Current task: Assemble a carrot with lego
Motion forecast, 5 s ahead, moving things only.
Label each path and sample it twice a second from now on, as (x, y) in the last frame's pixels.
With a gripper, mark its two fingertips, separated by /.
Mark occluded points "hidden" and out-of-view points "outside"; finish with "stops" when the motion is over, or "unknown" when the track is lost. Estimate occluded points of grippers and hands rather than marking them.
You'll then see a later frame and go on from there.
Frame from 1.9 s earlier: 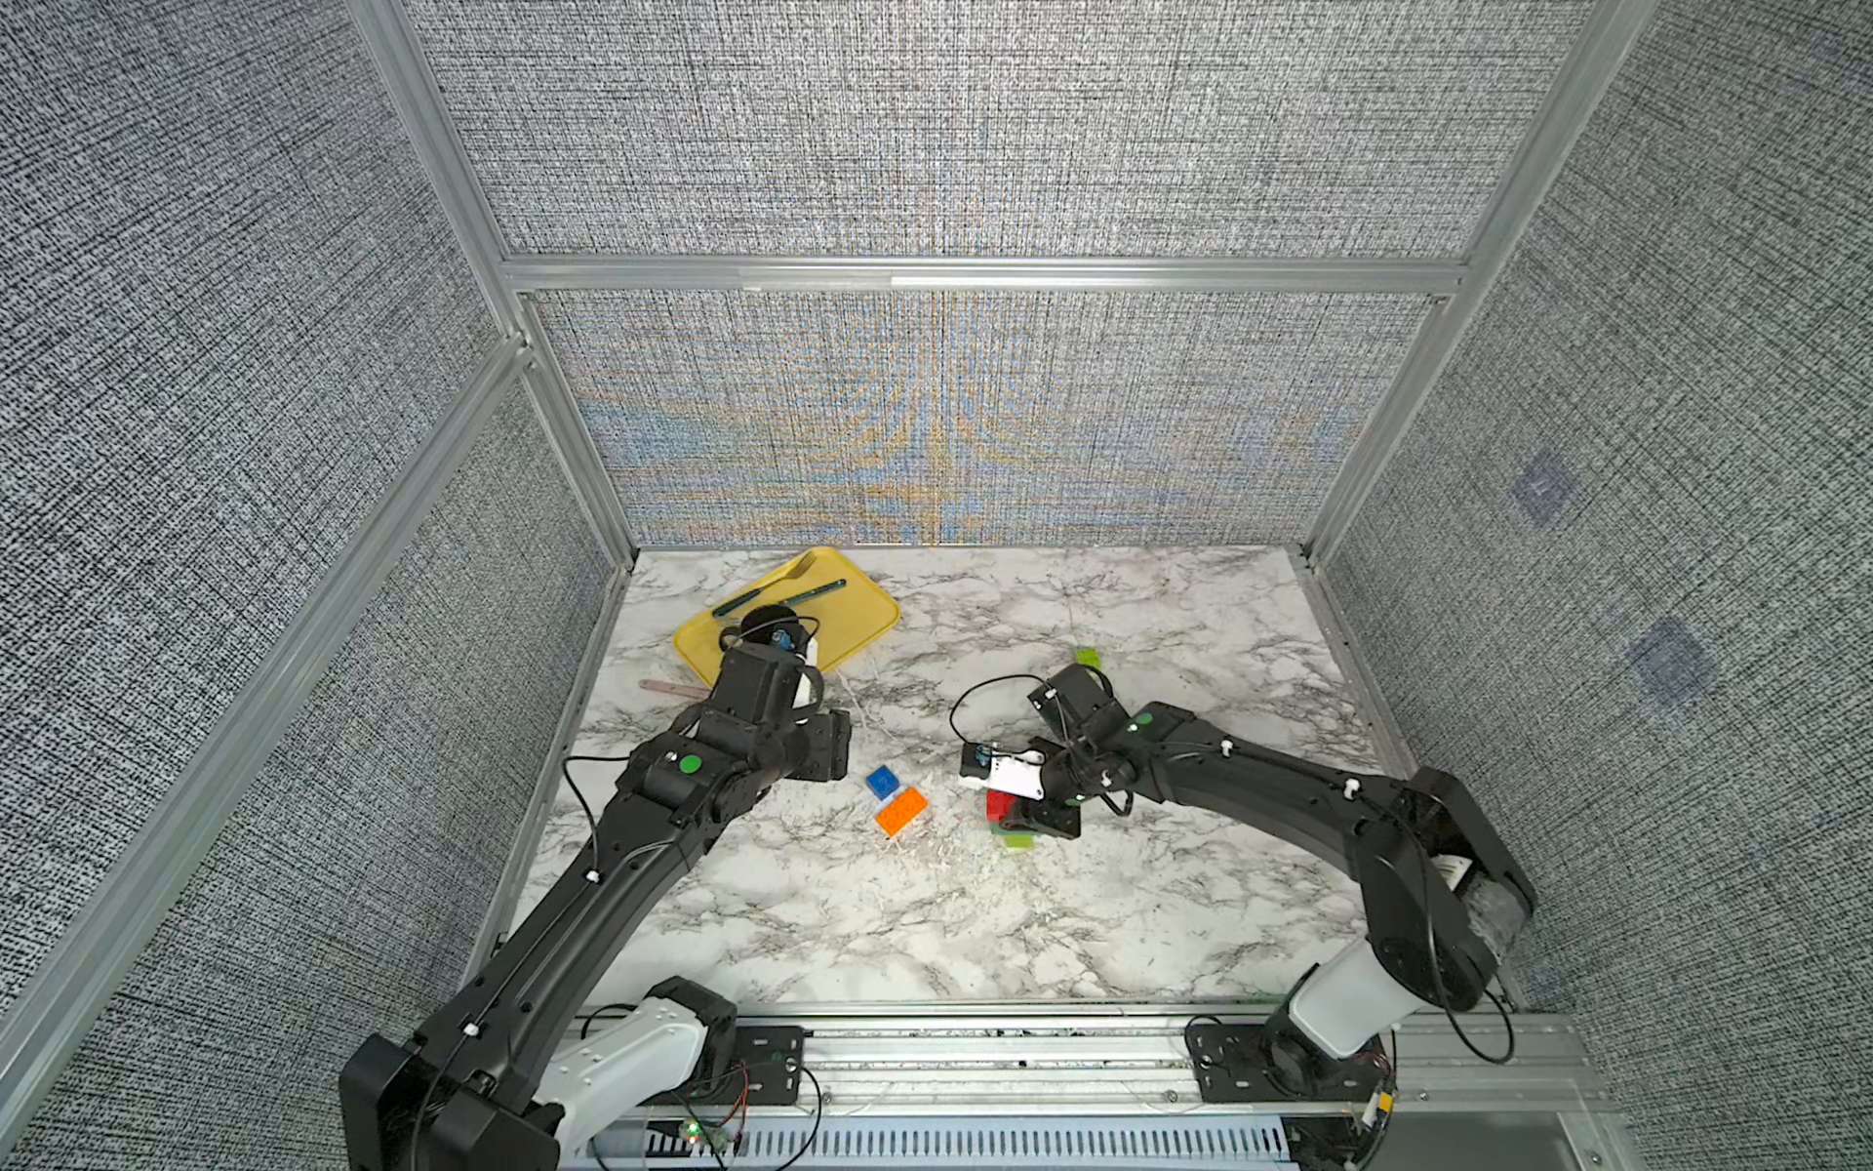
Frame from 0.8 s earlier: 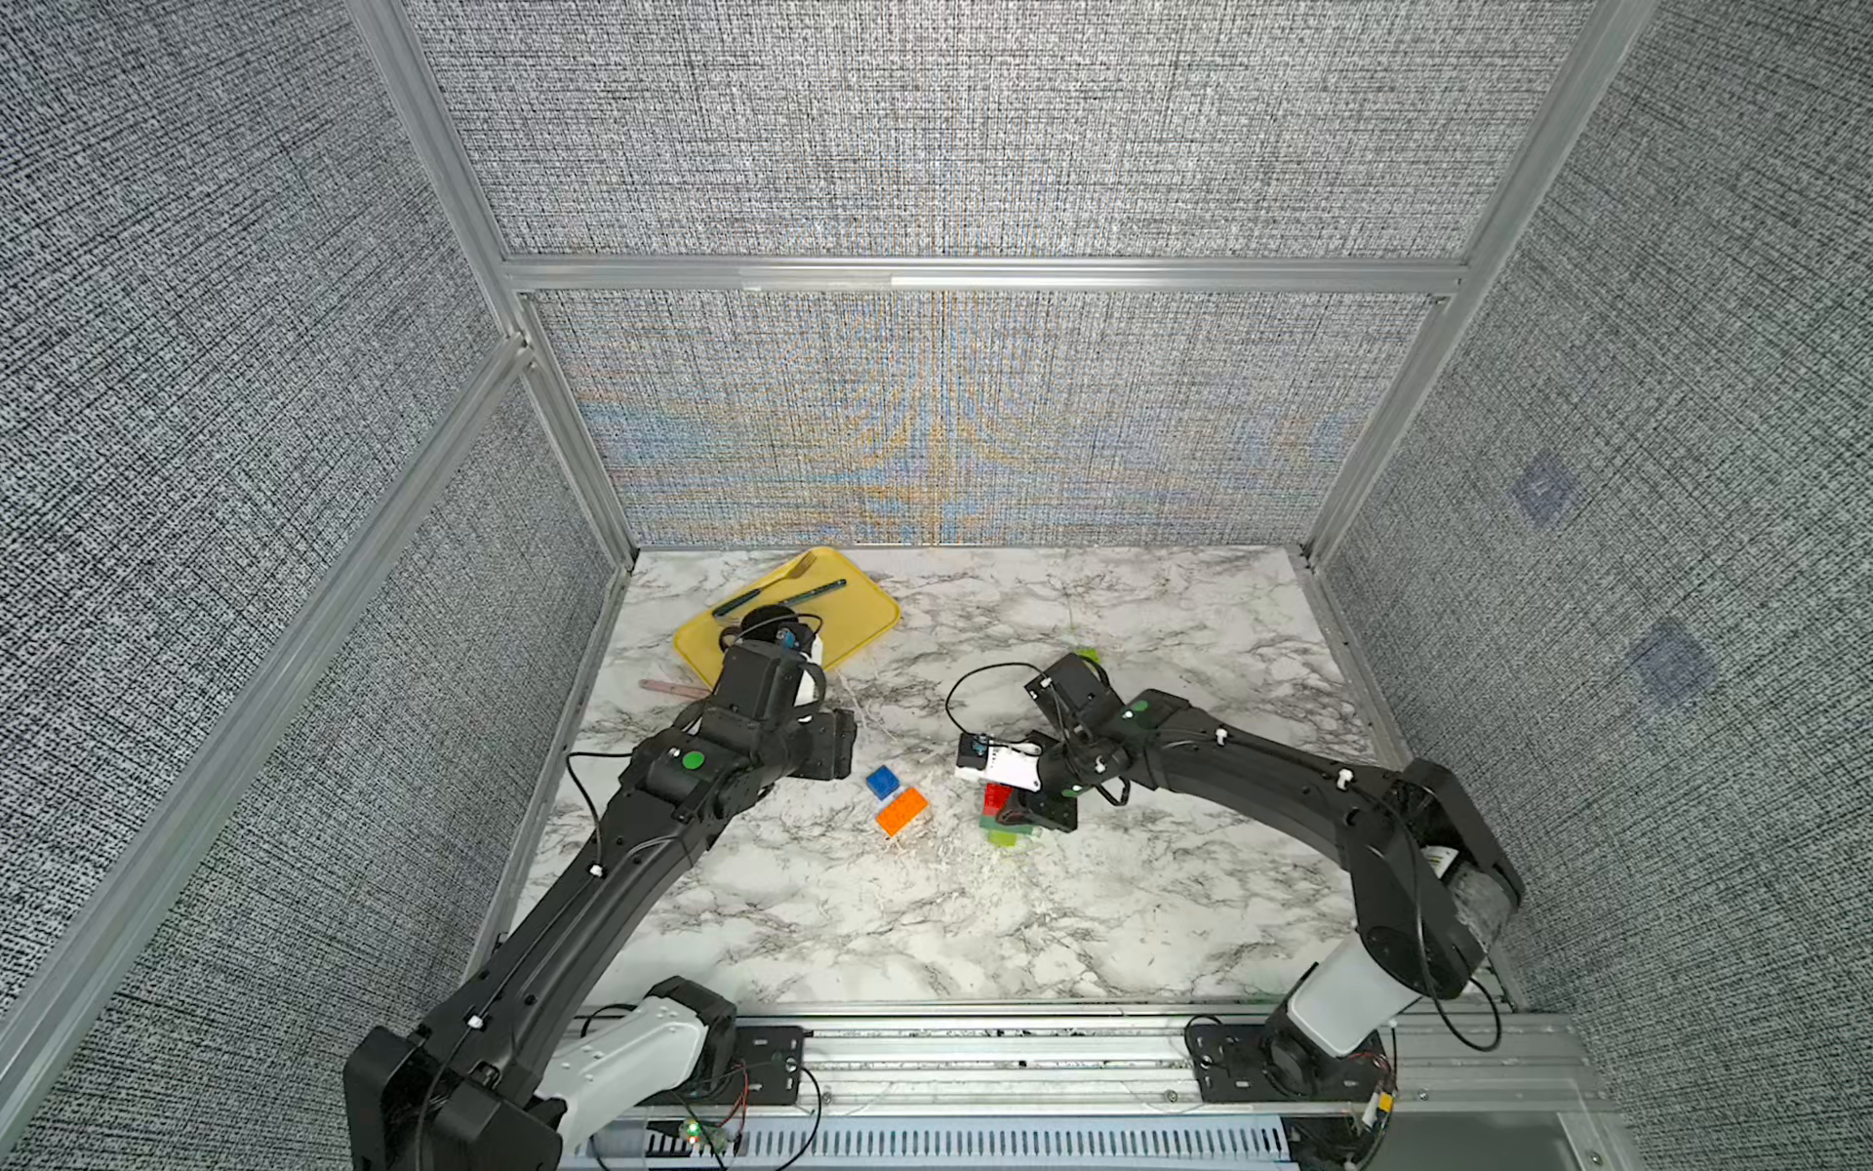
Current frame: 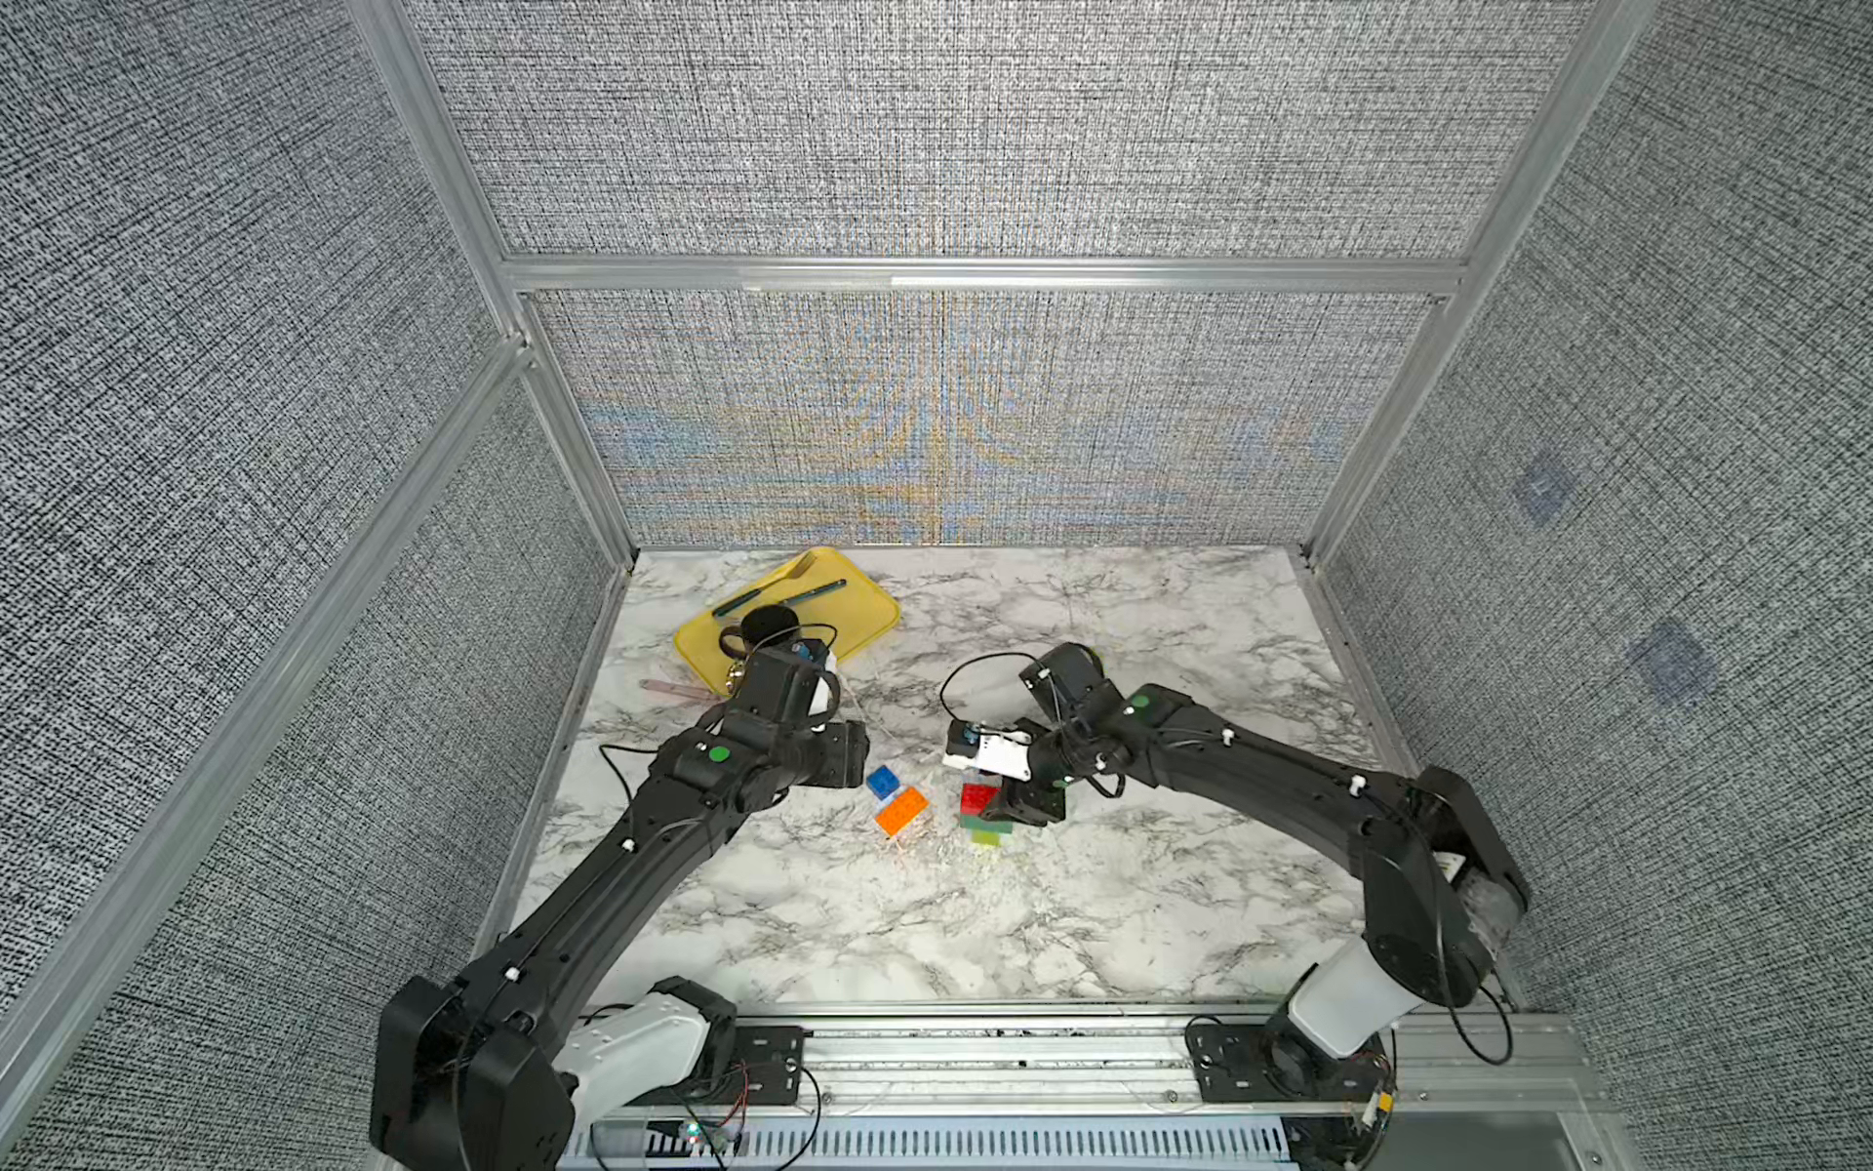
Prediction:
robot's left gripper: (811, 741)/(865, 744) (838, 767)/(885, 774) (867, 769)/(904, 781) (852, 777)/(885, 787) (841, 779)/(881, 791) (841, 773)/(876, 784) (839, 770)/(879, 782) (837, 778)/(874, 788) (840, 775)/(870, 782) (849, 771)/(867, 775) (846, 728)/(869, 733)
robot's right gripper: (984, 815)/(986, 774) (1018, 747)/(1035, 709) (1017, 743)/(1035, 709) (1016, 742)/(1035, 708) (1016, 742)/(1036, 709) (1016, 741)/(1036, 709) (1017, 739)/(1039, 707) (1018, 736)/(1040, 705) (1018, 738)/(1040, 707) (1018, 738)/(1040, 707) (1041, 710)/(1073, 686)

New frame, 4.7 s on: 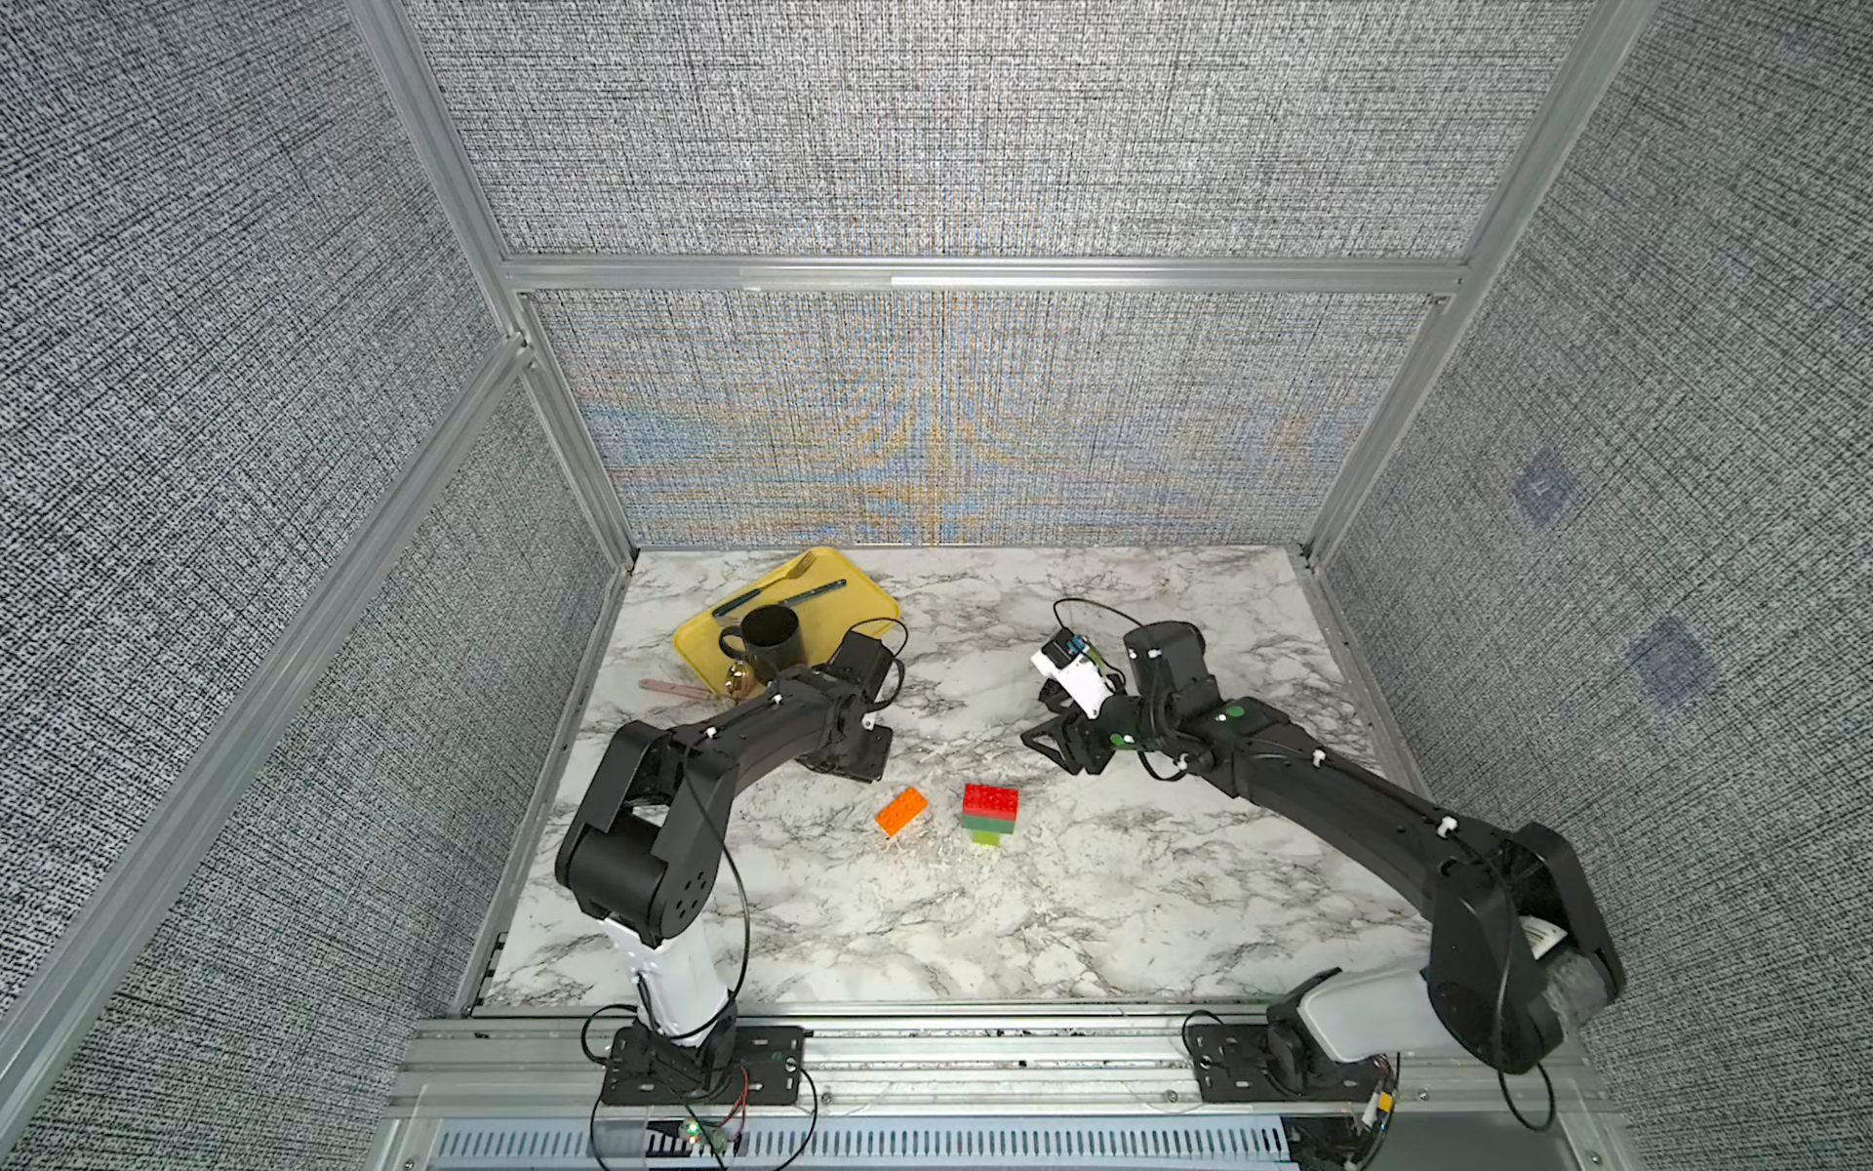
robot's left gripper: (846, 761)/(868, 767) (853, 712)/(876, 718) (932, 714)/(949, 734) (985, 761)/(989, 786) (993, 775)/(993, 799) (993, 779)/(992, 803) (990, 783)/(989, 807) (989, 786)/(988, 810) (987, 790)/(987, 814) (998, 754)/(1002, 797) (985, 734)/(1000, 781)
robot's right gripper: (1024, 737)/(1048, 708) (1060, 695)/(1098, 674) (1116, 690)/(1163, 676) stops

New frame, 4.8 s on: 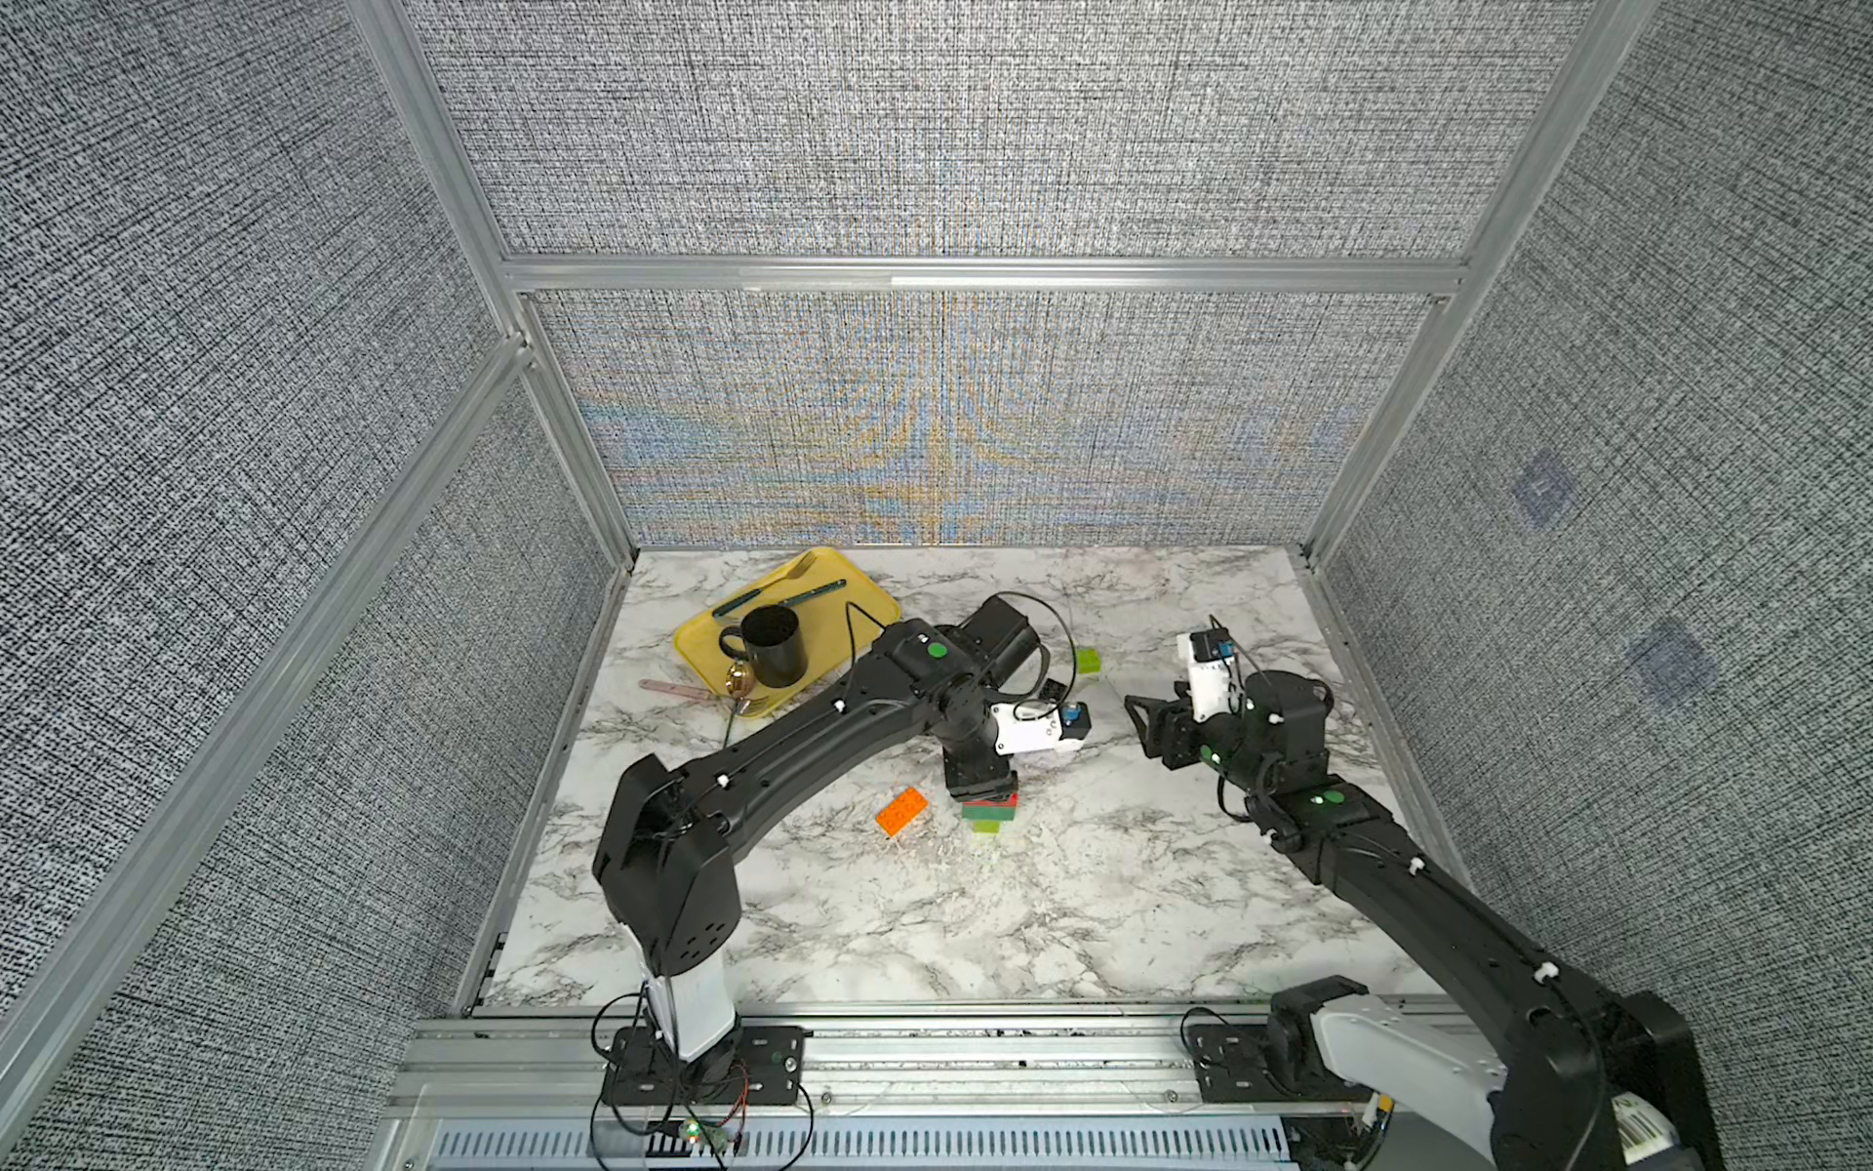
orange lego brick: (901, 811) (901, 811) (901, 811) hidden hidden (898, 814) (891, 811) (920, 762) (986, 764) (1003, 771) (998, 776)
robot's left gripper: (998, 751)/(1004, 797) (886, 712)/(929, 745) (829, 802)/(886, 822) (869, 806)/(916, 827) (886, 794)/(915, 806) (880, 801)/(908, 813) (880, 803)/(901, 812) (895, 745)/(915, 757) (986, 751)/(994, 775) stops
robot's right gripper: (1128, 699)/(1173, 687) (1089, 713)/(1131, 693) (1058, 715)/(1099, 689) (1060, 710)/(1101, 684) (1060, 703)/(1101, 679) (1063, 704)/(1104, 681) (1068, 714)/(1110, 690) (1084, 708)/(1127, 686) (1115, 708)/(1160, 692) stops

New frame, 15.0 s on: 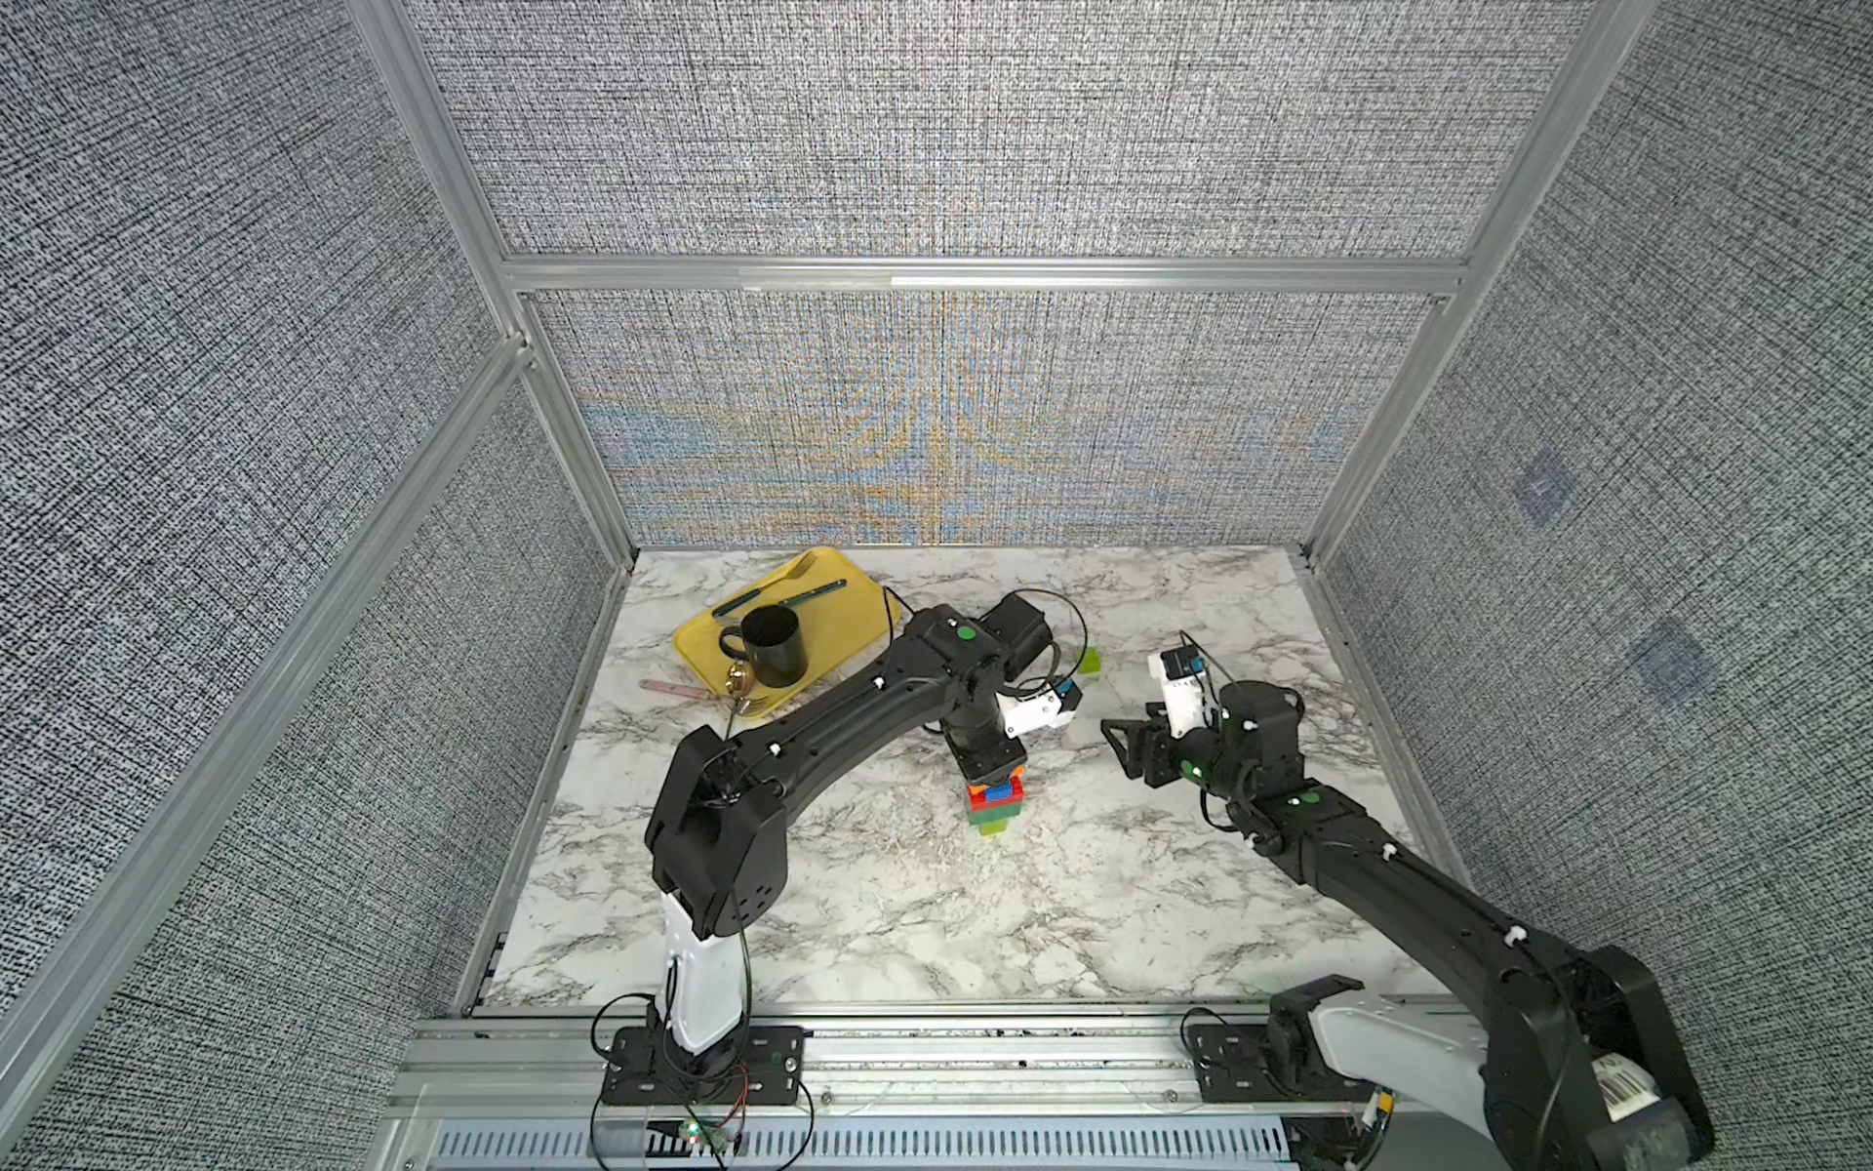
orange lego brick: (998, 773) (995, 779) (995, 779) (993, 780) (992, 782) (992, 782) (993, 783) (996, 788) (1003, 838) (1007, 869) (1007, 869)
robot's left gripper: (989, 760)/(1000, 782) (990, 764)/(1001, 786) (992, 769)/(1003, 791) (991, 771)/(1001, 793) (989, 773)/(998, 796) (992, 768)/(1001, 792) (996, 769)/(1006, 794) (995, 763)/(1008, 798) (991, 757)/(1004, 793) (972, 739)/(992, 775) (945, 871)/(968, 907)
robot's right gripper: (1103, 723)/(1145, 709) (1103, 724)/(1145, 709) (1103, 724)/(1145, 709) (1103, 724)/(1145, 710) (1103, 726)/(1145, 711) (1102, 727)/(1144, 713) (1102, 727)/(1144, 713) (1102, 727)/(1144, 713) (1102, 727)/(1144, 713) (1072, 766)/(1110, 749) (1073, 787)/(1112, 773)

